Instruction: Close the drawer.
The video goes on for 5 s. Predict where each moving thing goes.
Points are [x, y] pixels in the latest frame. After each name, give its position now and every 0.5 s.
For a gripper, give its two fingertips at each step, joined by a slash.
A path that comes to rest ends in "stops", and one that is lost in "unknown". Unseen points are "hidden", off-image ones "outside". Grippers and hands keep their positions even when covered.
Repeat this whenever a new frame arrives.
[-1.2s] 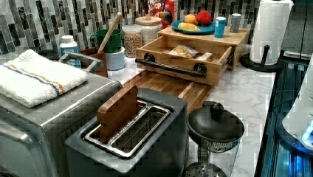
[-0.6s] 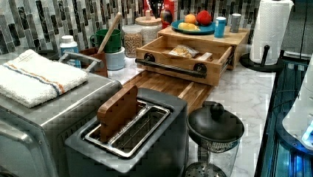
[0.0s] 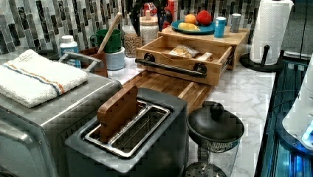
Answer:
wooden drawer with black handle: [184, 59] [184, 59] [184, 59] [184, 59] [185, 58] [187, 57] [191, 54] [195, 50] [198, 48] [200, 46] [202, 44]
black robot gripper: [138, 36]/[160, 31] [140, 59]/[151, 54] [148, 66]/[156, 62] [157, 72]/[161, 70] [163, 75]/[165, 74] [167, 75]/[169, 73] [172, 72]/[174, 71] [176, 69]/[178, 67] [179, 66]/[181, 64] [182, 63]/[184, 61] [184, 61]/[186, 59]

